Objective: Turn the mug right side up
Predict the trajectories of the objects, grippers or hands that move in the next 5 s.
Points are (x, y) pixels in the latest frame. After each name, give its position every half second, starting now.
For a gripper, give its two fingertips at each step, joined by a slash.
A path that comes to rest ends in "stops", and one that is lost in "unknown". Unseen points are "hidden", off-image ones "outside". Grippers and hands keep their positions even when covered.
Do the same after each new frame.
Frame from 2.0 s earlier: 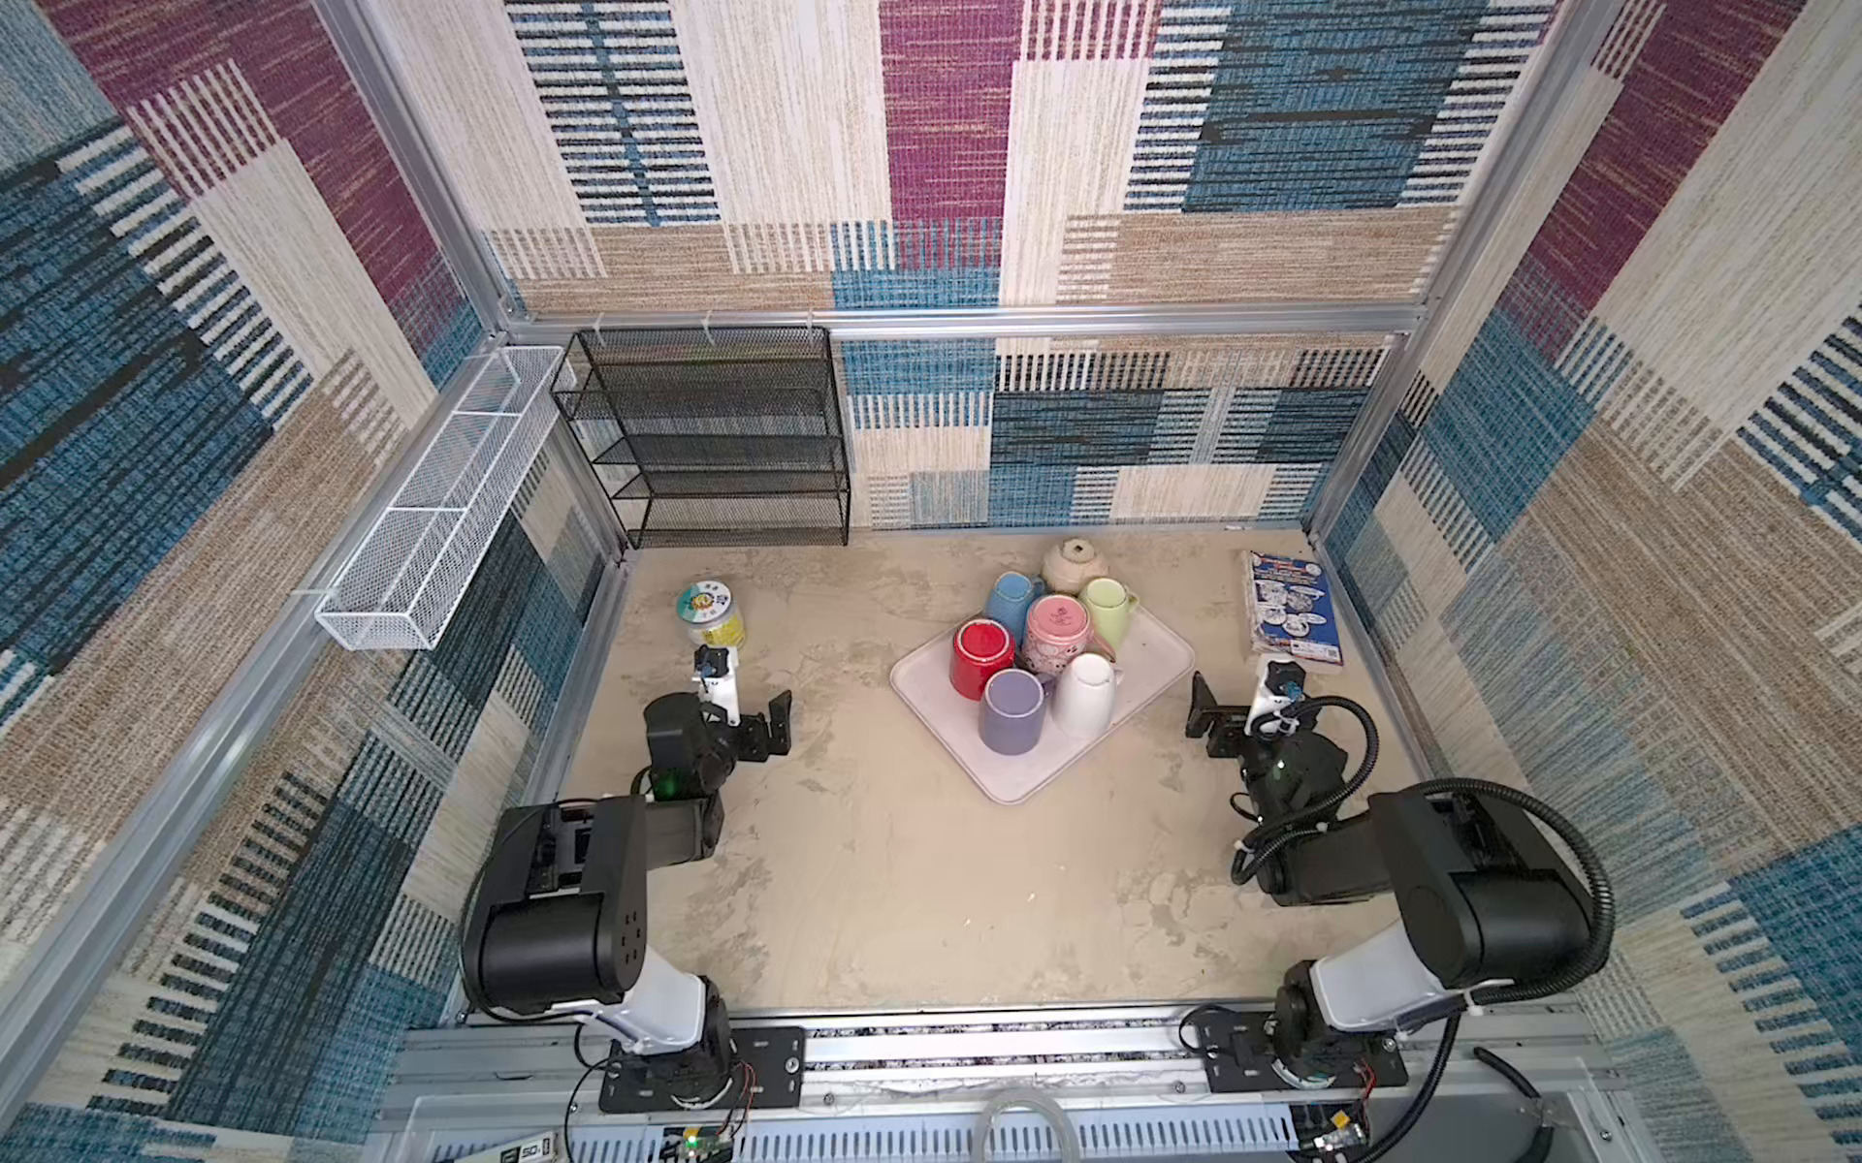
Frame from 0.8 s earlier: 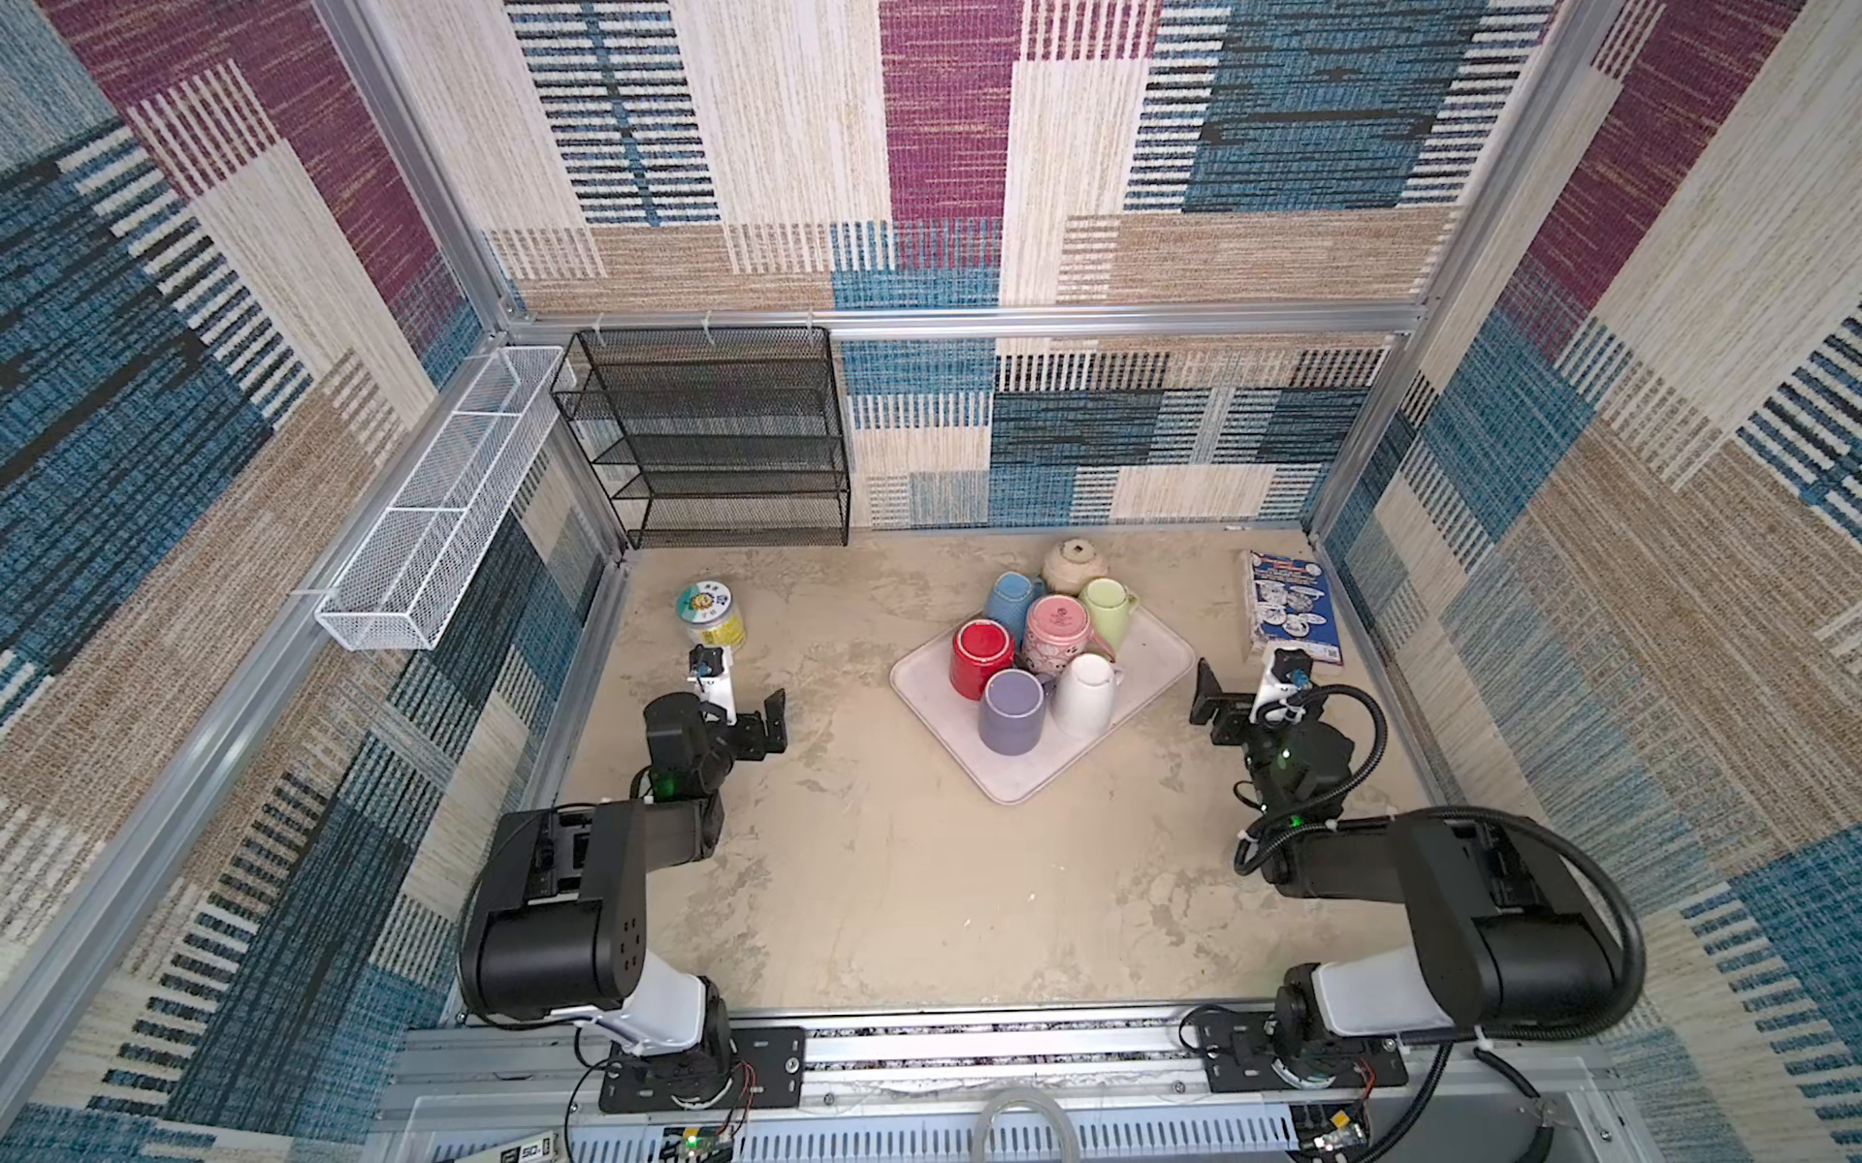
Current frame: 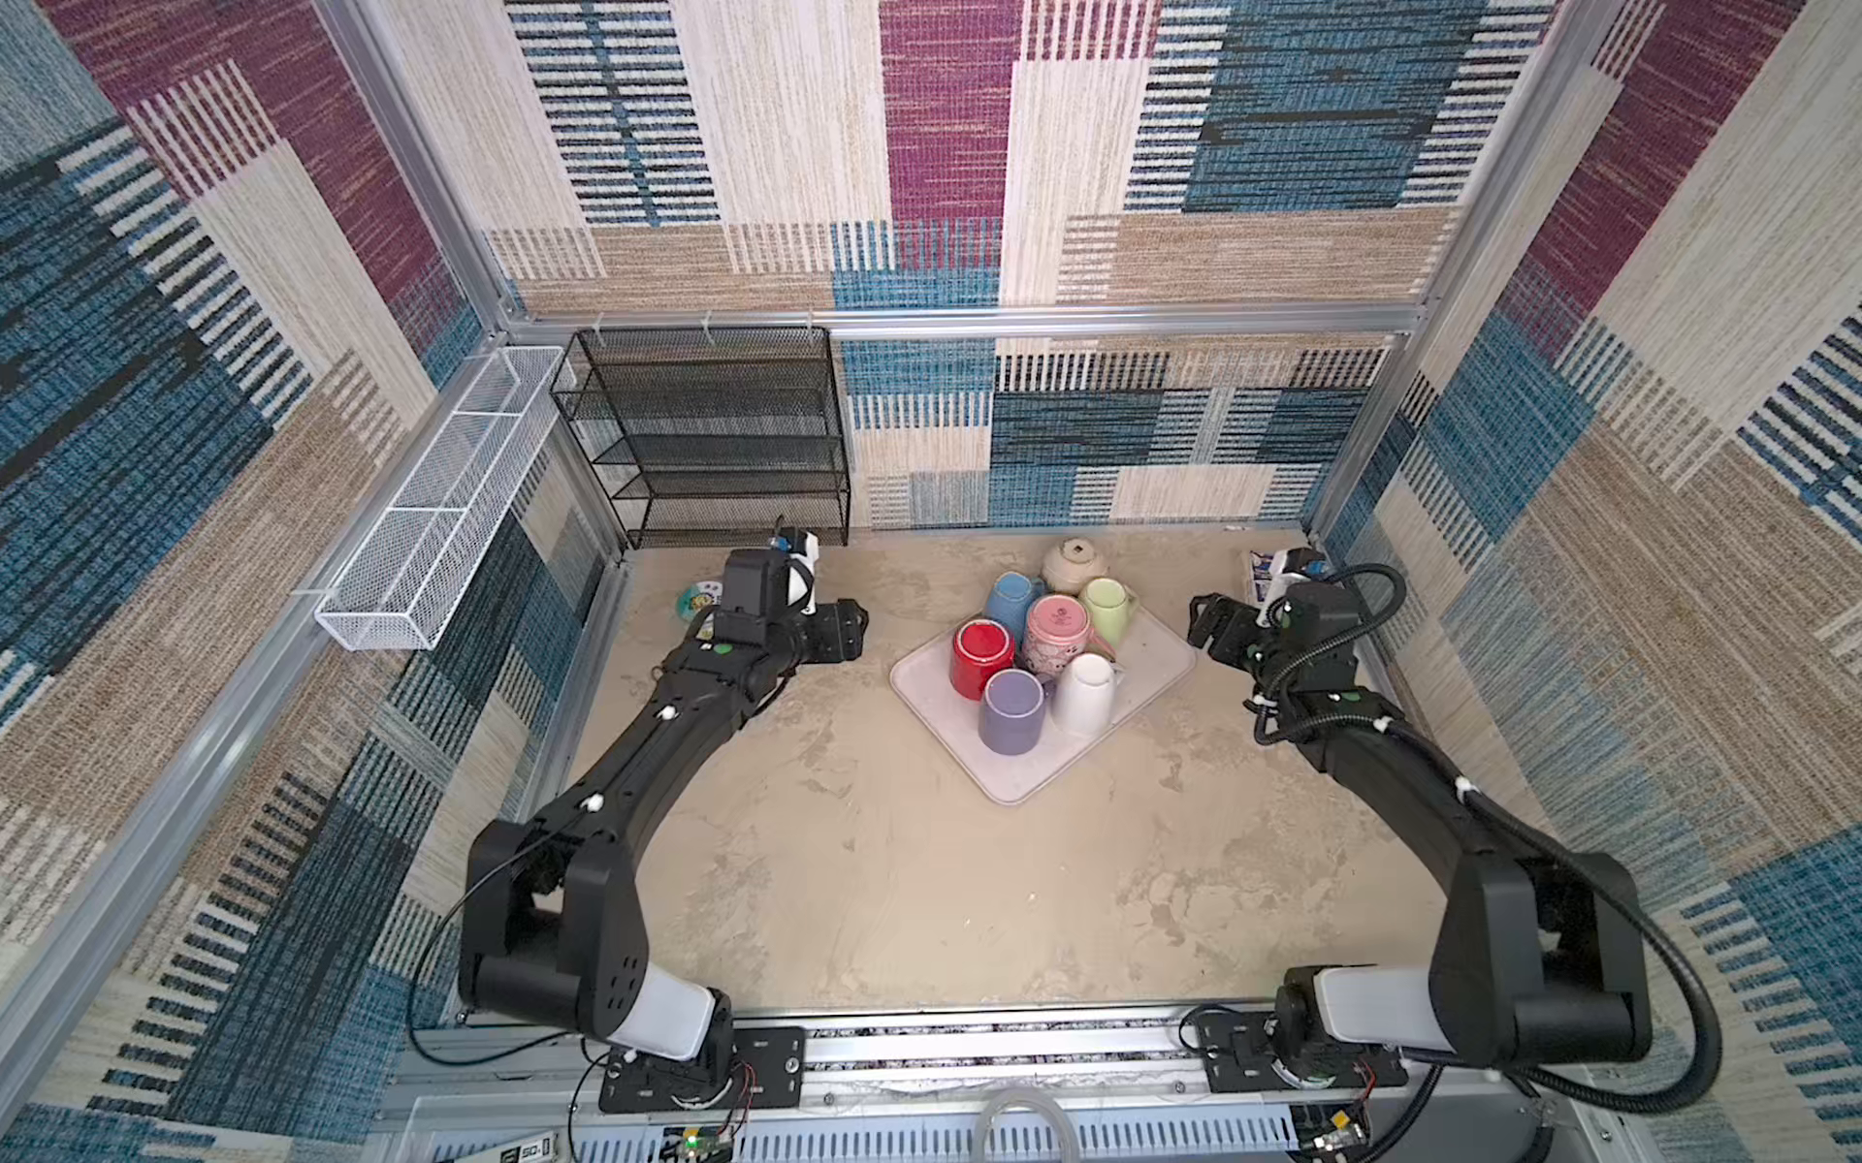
pale pink tray: (1042, 672) (1042, 672) (1042, 672) (1043, 673) (1044, 674) (1047, 679) (1042, 683) (1021, 724) (998, 756) stops
pink patterned mug: (1053, 637) (1053, 637) (1053, 637) (1056, 638) (1058, 639) (1061, 642) (1053, 645) (1033, 683) (1010, 712) stops
red mug: (981, 657) (981, 657) (981, 657) (983, 661) (986, 665) (989, 675) (983, 683) (957, 712) (931, 718) stops
purple mug: (1010, 712) (1010, 712) (1010, 712) (1015, 714) (1020, 715) (1031, 725) (1030, 730) (995, 768) (943, 785) stops
white mug: (1085, 692) (1085, 692) (1085, 692) (1089, 692) (1093, 692) (1099, 694) (1094, 698) (1068, 741) (1027, 782) (1015, 794) (1012, 797)
light green mug: (1106, 613) (1106, 613) (1106, 613) (1106, 613) (1106, 613) (1099, 613) (1088, 616) (1079, 654) (1076, 698) (1076, 712) (1076, 715)
blue mug: (1010, 608) (1010, 608) (1010, 608) (1011, 609) (1012, 610) (1008, 618) (998, 625) (983, 651) (978, 672) stops
round beige mug: (1074, 570) (1074, 570) (1074, 570) (1072, 570) (1071, 570) (1061, 572) (1044, 576) (1044, 605) (1059, 640) (1066, 653) (1068, 657)
robot's left gripper: (813, 620)/(864, 617) (848, 662)/(888, 655) (875, 676)/(905, 670) (891, 675)/(907, 672) (897, 683)/(901, 682) (900, 701)/(904, 700) (892, 718)/(896, 717) (863, 736)/(867, 735) (843, 723)/(848, 722) (840, 713)/(845, 713) (830, 733)/(851, 727)
robot's right gripper: (1196, 601)/(1257, 624) (1172, 608)/(1209, 627) (1179, 626)/(1208, 641) (1177, 635)/(1187, 640) (1175, 645)/(1193, 654) (1179, 653)/(1191, 660) (1173, 645)/(1176, 647) (1168, 698)/(1171, 699) (1156, 769)/(1160, 770) (1137, 786)/(1158, 792) (1145, 738)/(1169, 746)

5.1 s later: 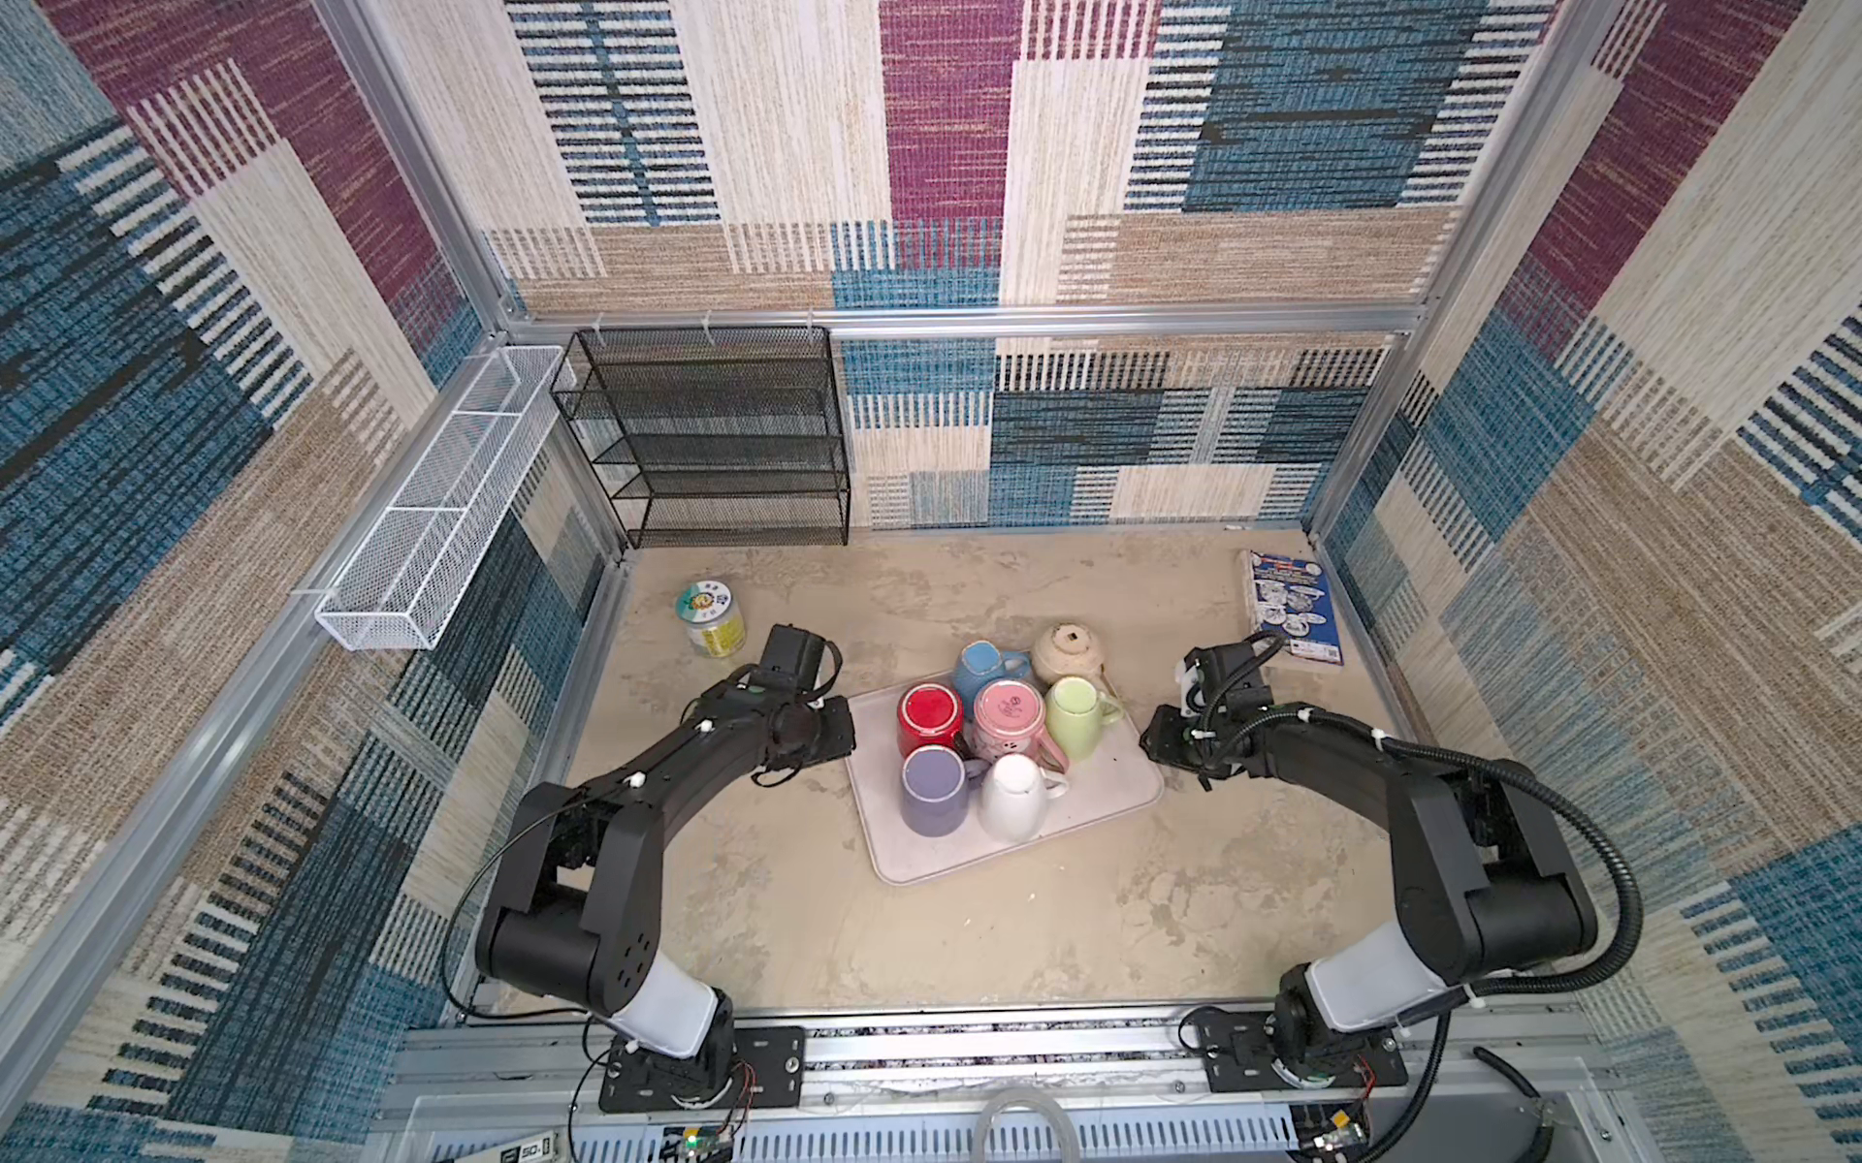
light green mug: (1076, 715) (1076, 728) (1076, 740) (1076, 753) (1076, 753) (1076, 753) hidden hidden hidden hidden hidden
round beige mug: (1068, 657) (1073, 669) (1077, 680) (1082, 692) (1082, 692) (1082, 692) hidden hidden (1082, 692) (1082, 692) hidden
robot's left gripper: (828, 747)/(850, 740) (847, 793)/(863, 789) (849, 779)/(853, 778) (845, 805)/(850, 804) (822, 752)/(844, 747) (764, 718)/(826, 702) (754, 743)/(824, 730) stops
robot's right gripper: (1142, 742)/(1166, 749) (1135, 743)/(1142, 745) (1134, 775)/(1136, 775) (1130, 791)/(1148, 794) (1137, 727)/(1168, 731) (1086, 719)/(1118, 710) (1040, 776)/(1065, 762) (1029, 783)/(1053, 768) (1026, 791)/(1044, 778) (1030, 785)/(1041, 778) (1031, 759)/(1041, 752)

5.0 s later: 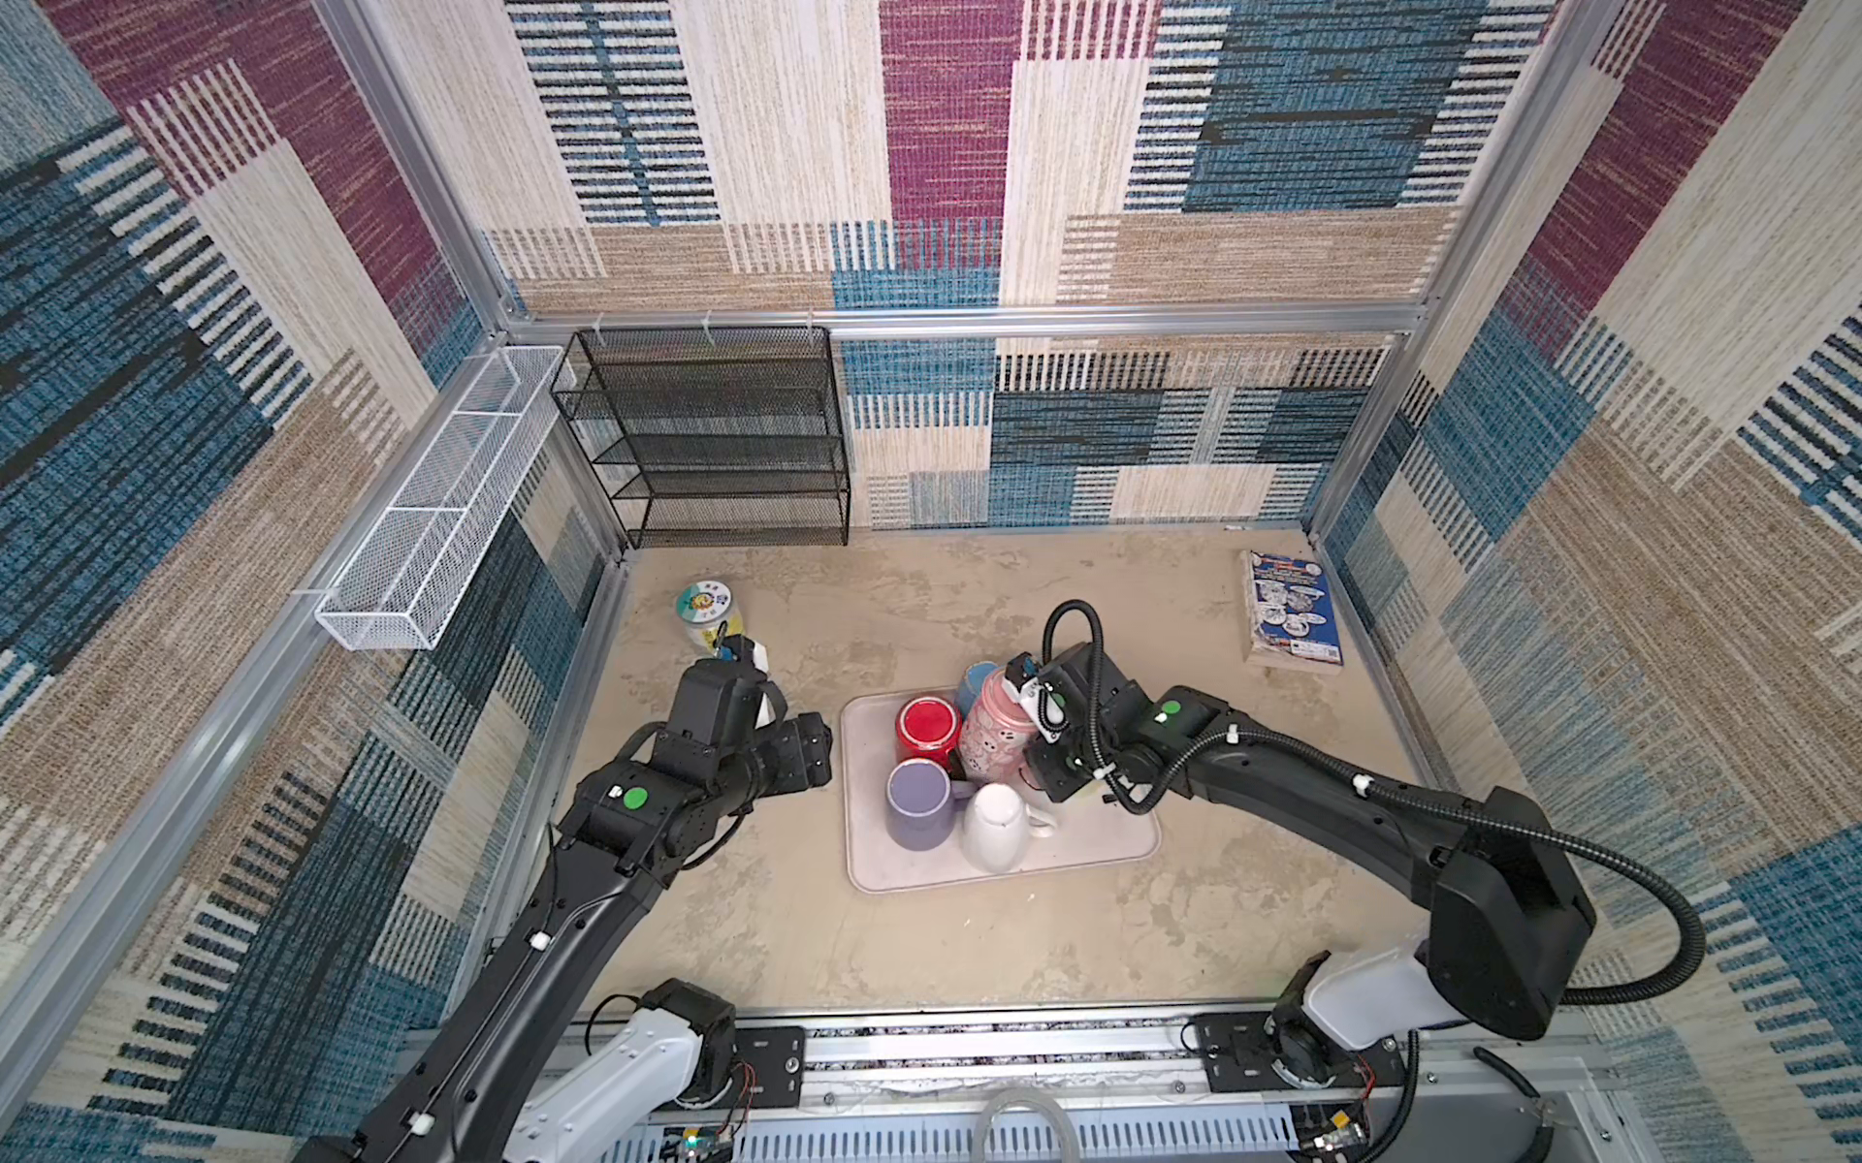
pink patterned mug: (1001, 730) (1001, 676) (999, 620) (989, 586) (986, 578) (980, 572) (976, 569) (959, 590) (929, 607) (899, 601) (880, 585)
robot's left gripper: (762, 748)/(830, 736) (800, 750)/(859, 742) (881, 729)/(917, 727) (924, 672)/(941, 678) (942, 641)/(951, 650) (963, 635)/(970, 643) (970, 635)/(973, 639) (949, 660)/(954, 663) (921, 674)/(928, 676) (892, 666)/(902, 666) (865, 643)/(879, 640)
robot's right gripper: (1031, 761)/(1041, 754) (1028, 730)/(1038, 722) (1012, 669)/(1020, 663) (995, 641)/(999, 634) (988, 635)/(990, 629) (980, 631)/(982, 626) (977, 630)/(978, 625) (969, 658)/(970, 649) stops

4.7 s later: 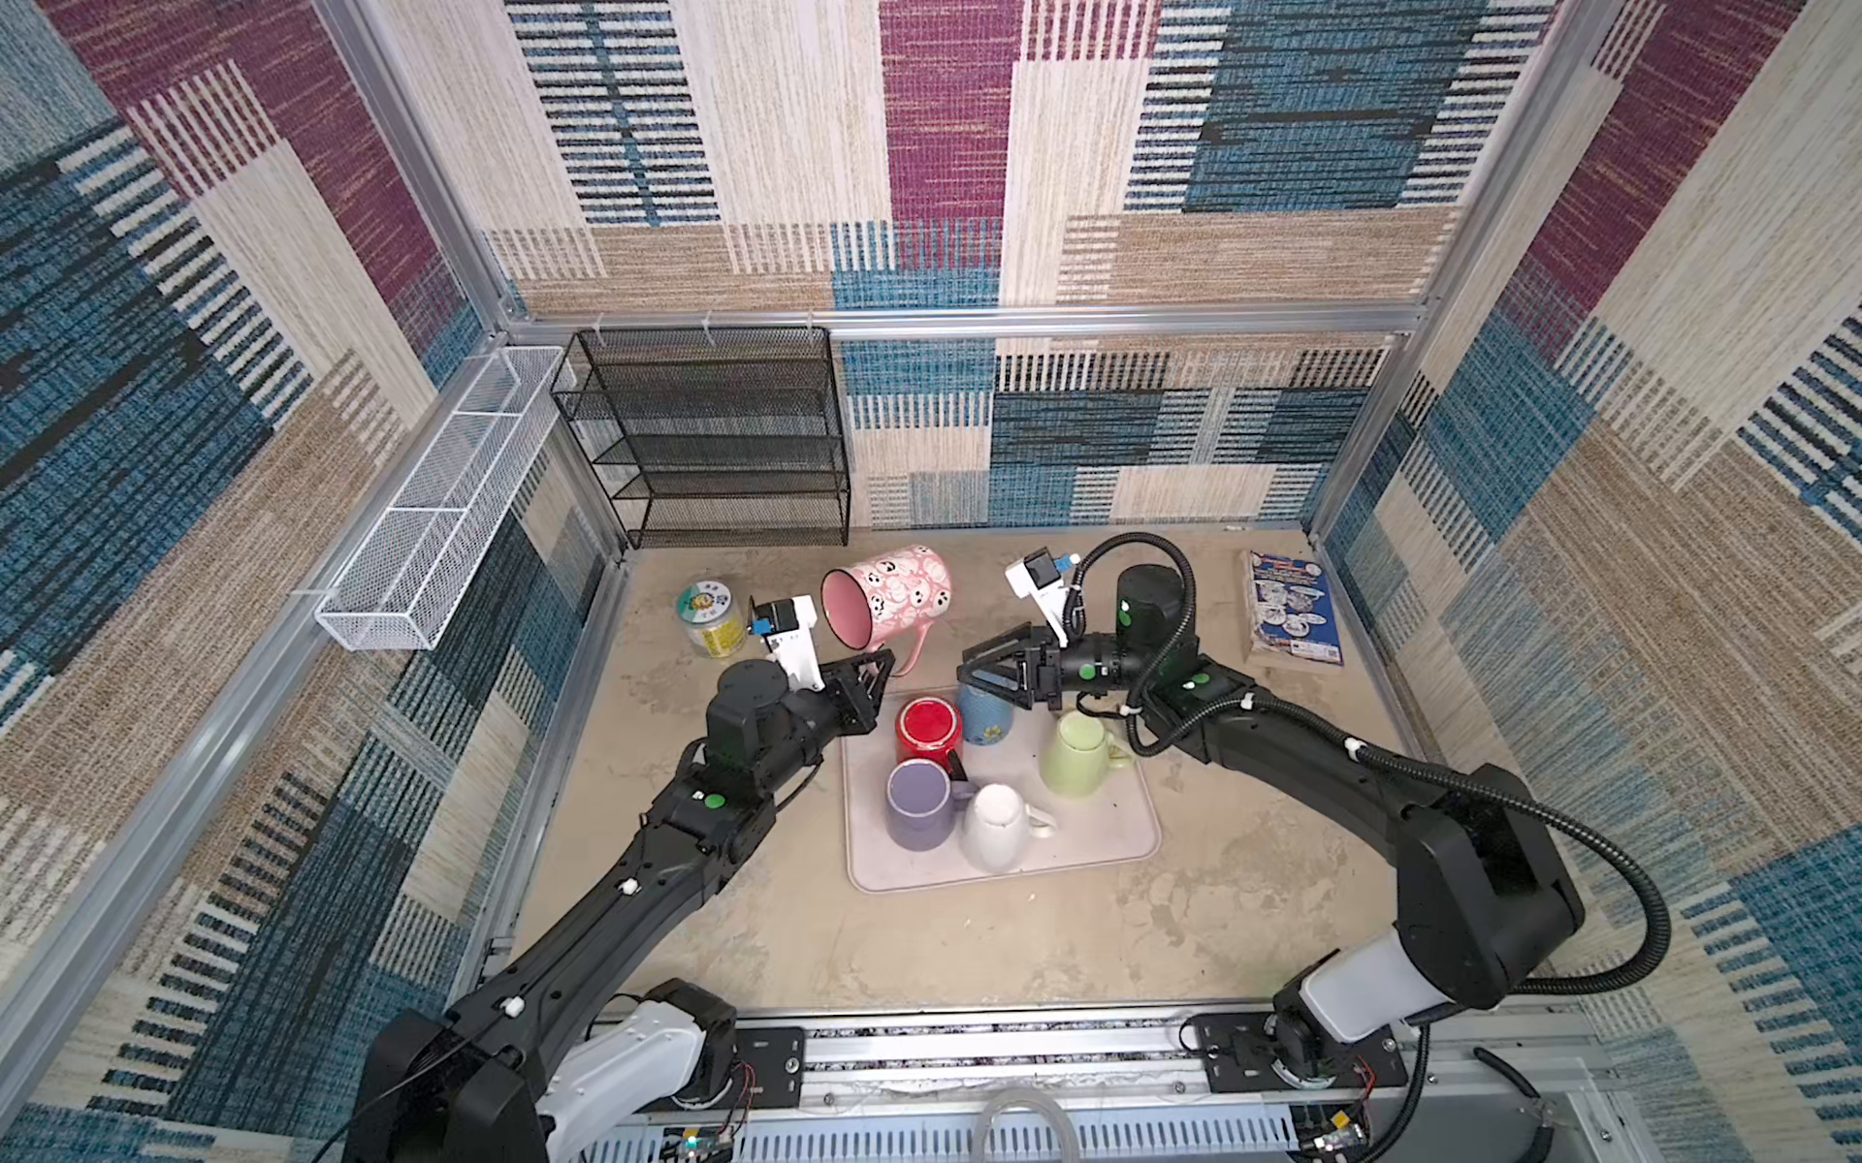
pink patterned mug: (887, 596) (873, 576) (864, 581) (842, 588) (825, 591) stops
robot's left gripper: (877, 656)/(889, 654) (857, 624)/(872, 620) (850, 618)/(865, 616) (838, 625)/(852, 624) (809, 625)/(823, 623) (800, 620)/(814, 619) (793, 630)/(815, 629) (774, 621)/(824, 617) (758, 630)/(835, 614) (750, 690)/(827, 671) (730, 716)/(807, 686)
robot's right gripper: (959, 672)/(964, 658) (974, 660)/(986, 646) (995, 668)/(1013, 656) (997, 674)/(1015, 663) (993, 678)/(1012, 666) (991, 678)/(1010, 667) (993, 675)/(1016, 660) (998, 662)/(1027, 641) (1003, 688)/(1039, 666) (973, 729)/(1007, 709) (949, 754)/(981, 733)

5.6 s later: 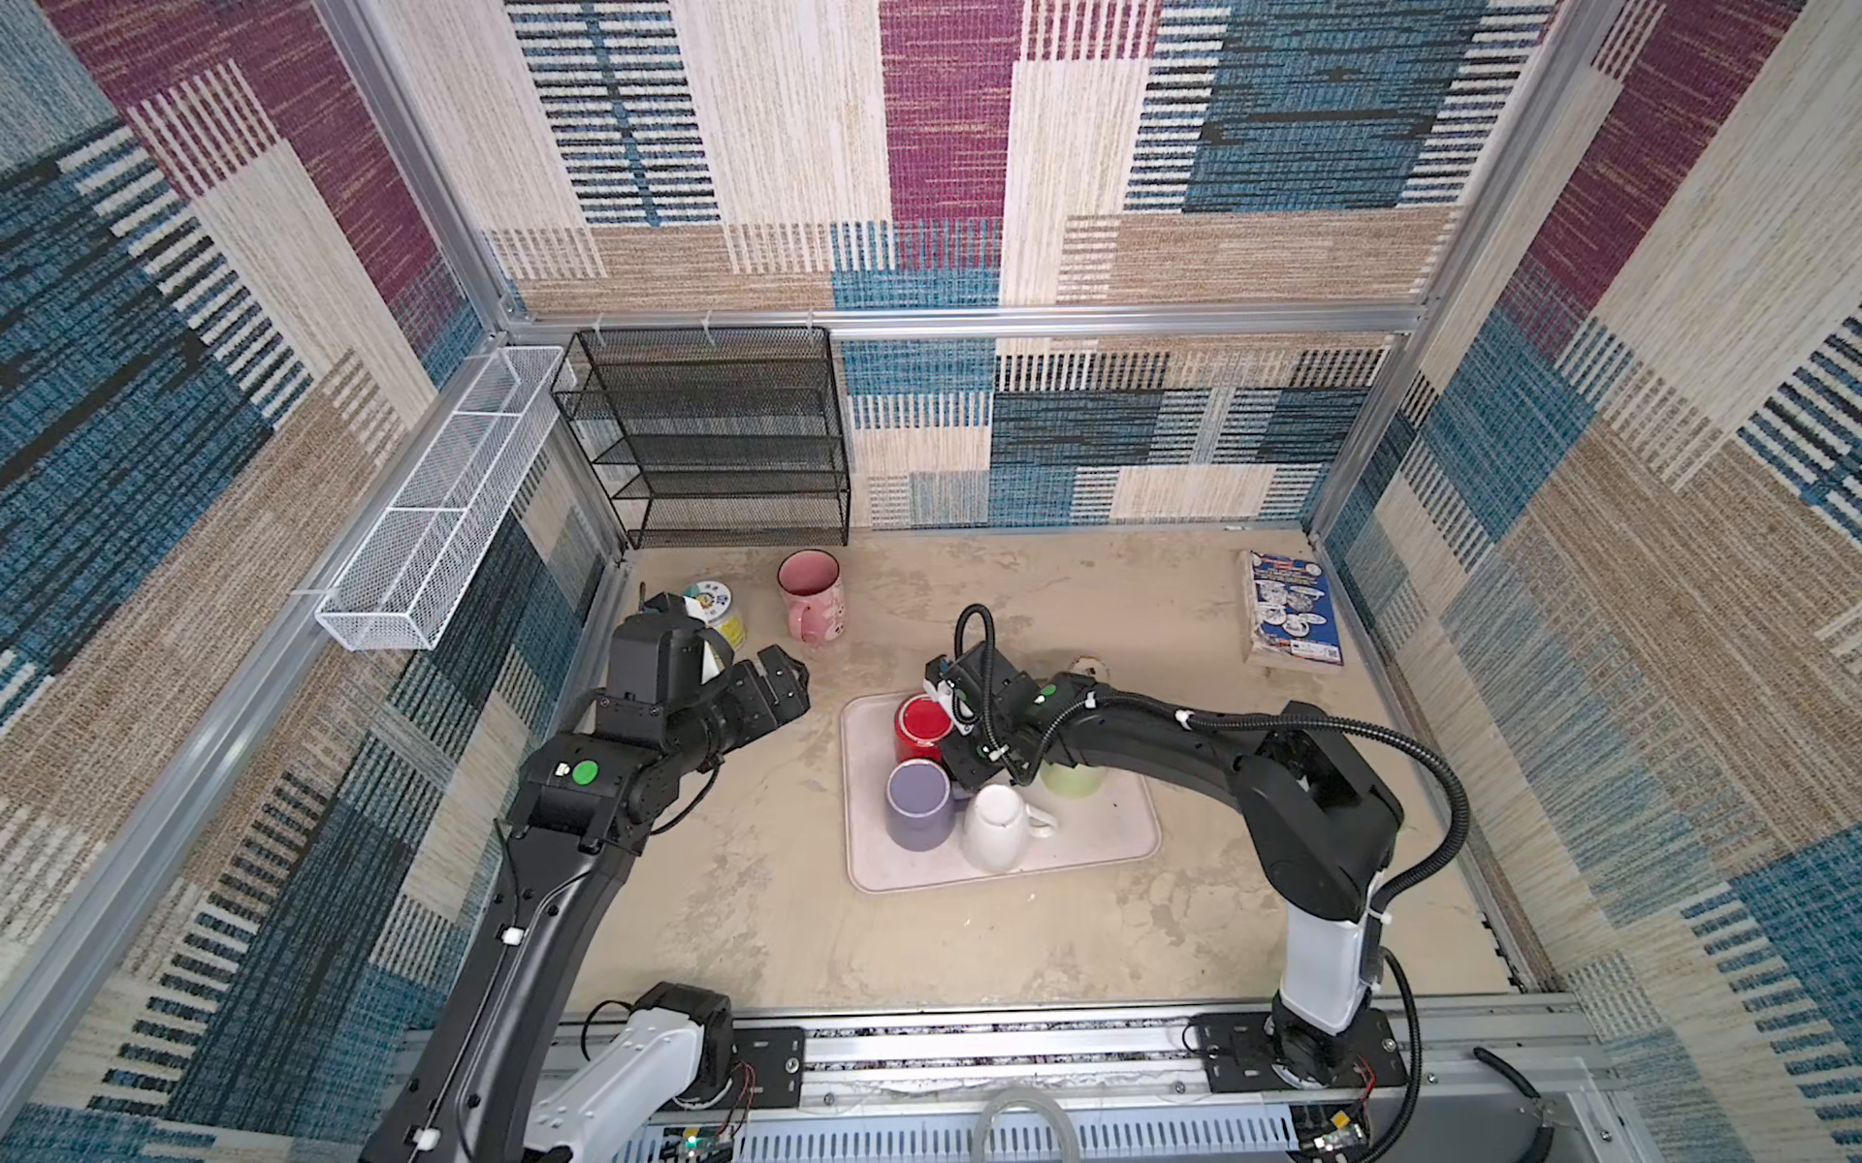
red mug: (925, 733) (922, 724) (922, 718) (914, 677) (959, 642) (985, 621) (998, 611) (1003, 609) (1001, 609) (982, 631) (969, 651)
robot's left gripper: (732, 710)/(804, 671) (718, 716)/(794, 689) (729, 724)/(806, 703) (763, 729)/(833, 710) (858, 721)/(895, 717) (958, 696)/(979, 699) (994, 671)/(1002, 678) (1000, 668)/(1002, 670) (1000, 663)/(1003, 665) (980, 699)/(984, 701) (961, 714)/(966, 715)
robot's right gripper: (946, 764)/(973, 747) (946, 755)/(957, 749) (946, 748)/(954, 743) (936, 710)/(944, 705) (980, 676)/(986, 671) (1007, 665)/(1010, 661) (1009, 667)/(1009, 662) (1007, 673)/(1007, 668) (1002, 666)/(1002, 661) (989, 697)/(990, 690) (983, 706)/(984, 700)

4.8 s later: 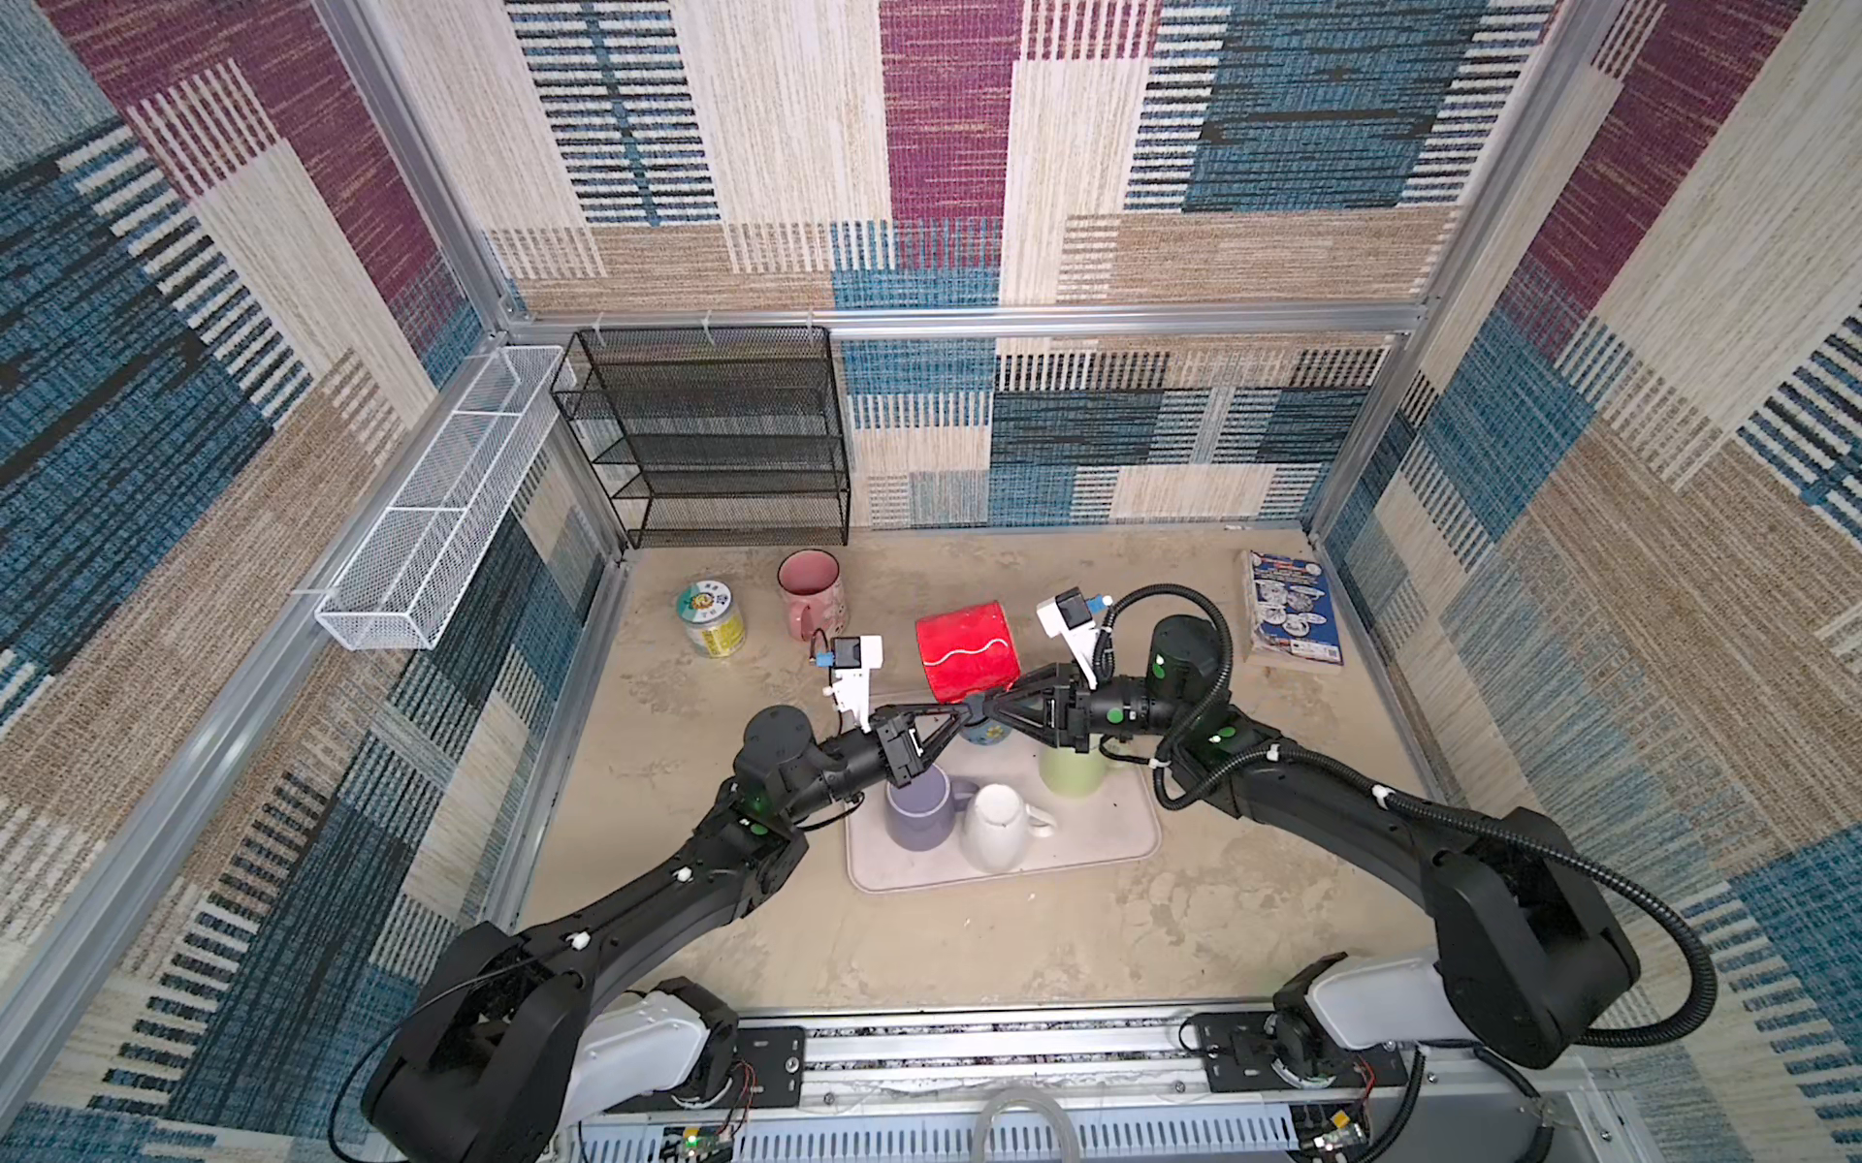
red mug: (969, 651) (969, 649) (969, 647) (974, 643) (974, 644) (953, 634) (925, 603) (905, 584) (897, 586) (889, 594) (884, 599)
robot's left gripper: (964, 710)/(969, 711) (964, 713)/(969, 714) (969, 702)/(974, 704) (980, 699)/(987, 703) (980, 693)/(984, 696) (941, 702)/(948, 703) (901, 662)/(913, 660) (904, 627)/(917, 626) (890, 619)/(902, 618) stops
robot's right gripper: (985, 707)/(986, 697) (983, 705)/(984, 702) (986, 696)/(986, 693) (985, 699)/(985, 695) (986, 695)/(985, 692) (983, 720)/(985, 703) (996, 711)/(1015, 691) (1020, 714)/(1057, 691) (1033, 714)/(1077, 695) stops

